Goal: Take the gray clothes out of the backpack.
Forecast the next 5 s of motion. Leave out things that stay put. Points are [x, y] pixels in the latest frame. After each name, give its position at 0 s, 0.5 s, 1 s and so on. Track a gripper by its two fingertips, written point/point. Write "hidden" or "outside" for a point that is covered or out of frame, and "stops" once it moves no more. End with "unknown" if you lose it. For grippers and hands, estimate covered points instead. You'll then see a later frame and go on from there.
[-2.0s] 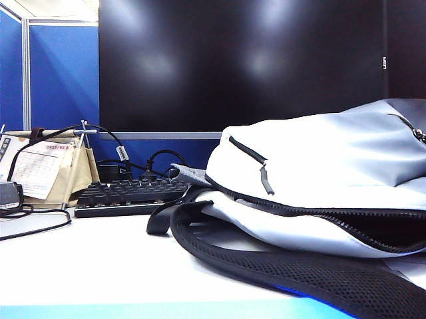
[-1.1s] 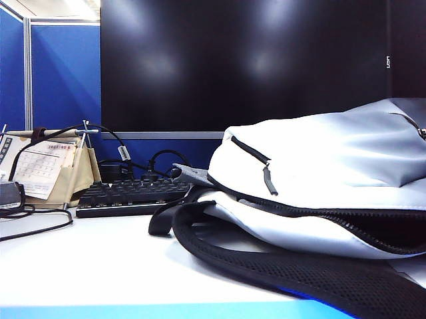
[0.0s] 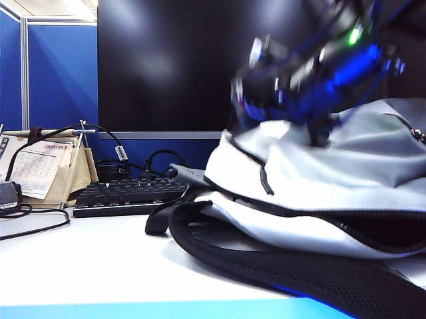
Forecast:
white and gray backpack: [325, 201] [326, 175] [333, 159] [334, 157] [334, 157] [336, 156] [337, 156] [329, 175] [321, 207] stops
gray clothes: [293, 175] [294, 166] [297, 156] [297, 155] [300, 156] [263, 128] [136, 77] [36, 117] [48, 174] stops
robot's left gripper: outside outside [174, 92]/[192, 73] [283, 105]/[323, 93] [313, 163]/[350, 159] [262, 159]/[266, 159] [114, 3]/[118, 4] [4, 3]/[14, 7] outside outside outside
robot's right gripper: [222, 132]/[267, 145] [266, 48]/[268, 49] outside outside outside outside outside outside/[316, 17] outside outside outside

